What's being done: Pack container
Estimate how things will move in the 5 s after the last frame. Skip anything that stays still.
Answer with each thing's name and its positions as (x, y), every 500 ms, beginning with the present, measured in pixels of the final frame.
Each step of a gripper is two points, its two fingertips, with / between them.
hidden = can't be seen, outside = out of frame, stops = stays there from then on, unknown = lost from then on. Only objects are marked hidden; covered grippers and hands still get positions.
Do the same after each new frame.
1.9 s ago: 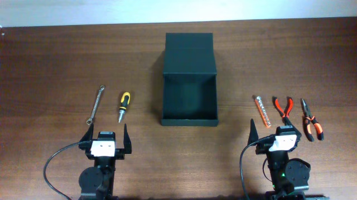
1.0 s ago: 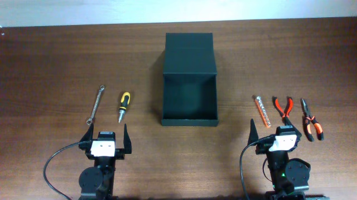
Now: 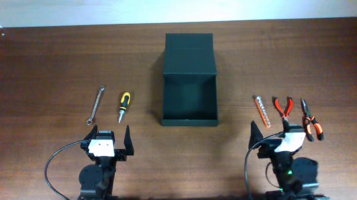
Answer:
robot's right gripper: (253, 123)/(282, 121) (265, 120)/(298, 122) (266, 112)/(299, 112) (256, 98)/(283, 93) (248, 114)/(272, 108) (258, 115)/(282, 113) (253, 115)/(276, 112) (248, 120)/(270, 116) (253, 119)/(269, 116) (262, 119)/(268, 118) (263, 118)/(264, 118)

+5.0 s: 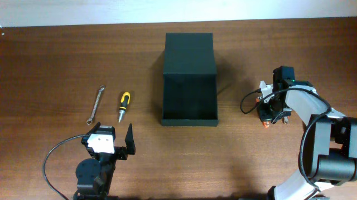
orange socket rail: (262, 112) (257, 87) (217, 93) (185, 102) (198, 101) (198, 105) stops
robot's right gripper: (263, 118)/(264, 118) (261, 92)/(262, 92) (202, 100)/(202, 99) (193, 104)/(193, 104) (203, 104)/(203, 103) (199, 117)/(206, 98) (231, 55)/(260, 42) (304, 78)/(337, 85) (284, 114)/(312, 117) (271, 111)/(295, 105) (267, 113)/(288, 106)

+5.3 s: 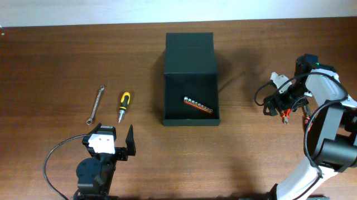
small red cutting pliers: (283, 109) (284, 109) (284, 109) (284, 109) (284, 108) (278, 97) (234, 78) (198, 96) (199, 111) (198, 117) (198, 118)
robot's right gripper: (265, 113)/(286, 106) (267, 111)/(284, 105) (268, 113)/(285, 107) (272, 113)/(282, 109) (277, 111)/(277, 111) (278, 93)/(278, 93) (218, 79)/(218, 79) (196, 98)/(196, 97) (199, 118)/(199, 108) (190, 97)/(199, 73) (308, 52)/(345, 55)

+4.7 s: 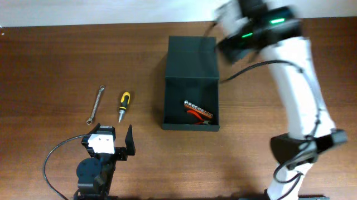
orange and black needle-nose pliers: hidden (311, 121) (311, 121) (311, 121) (311, 121) (311, 121) (311, 121) (310, 121) (308, 118) (305, 113) (304, 108)
robot's right gripper: (222, 55)/(247, 34) (327, 63)/outside (321, 111)/(353, 125) (296, 120)/(321, 124) (288, 124)/(312, 126) (284, 128)/(309, 130) (284, 127)/(307, 128) (289, 127)/(300, 127) (293, 125)/(297, 125) (294, 124)/(295, 124) (294, 124)/(294, 124)

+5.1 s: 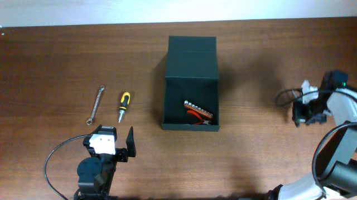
orange and black needle-nose pliers: (305, 107) (258, 65) (234, 67) (216, 79) (198, 91) (193, 97) (194, 101) stops
robot's left gripper: (102, 126)/(131, 128) (102, 126)/(131, 128) (102, 126)/(131, 128) (102, 126)/(131, 128) (102, 126)/(131, 128) (102, 126)/(131, 128) (102, 126)/(131, 128) (84, 114)/(118, 115) (98, 93)/(127, 93) (106, 88)/(133, 91) (115, 97)/(138, 102)
robot's right gripper: (294, 120)/(295, 120) (266, 74)/(266, 74) (196, 101)/(196, 101) (200, 110)/(200, 109) (208, 105)/(208, 105) (205, 106)/(205, 106) (202, 120)/(208, 100) (212, 77)/(231, 53) (330, 61)/outside (316, 95)/(345, 108) (304, 103)/(331, 116)

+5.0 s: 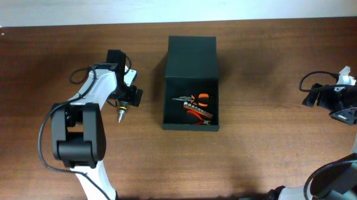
yellow and black screwdriver: (124, 107) (124, 107) (125, 107) (125, 107) (139, 92) (175, 75) (194, 93) (191, 101) (194, 98) stops
robot's left gripper: (115, 97)/(138, 102) (117, 101)/(137, 106) (123, 105)/(133, 106) (125, 105)/(131, 106) (127, 99)/(133, 101) (192, 69)/(193, 76) (199, 94)/(199, 100) (196, 97)/(195, 110) (176, 66)/(184, 92) (57, 55)/(89, 67) (75, 87)/(100, 95)

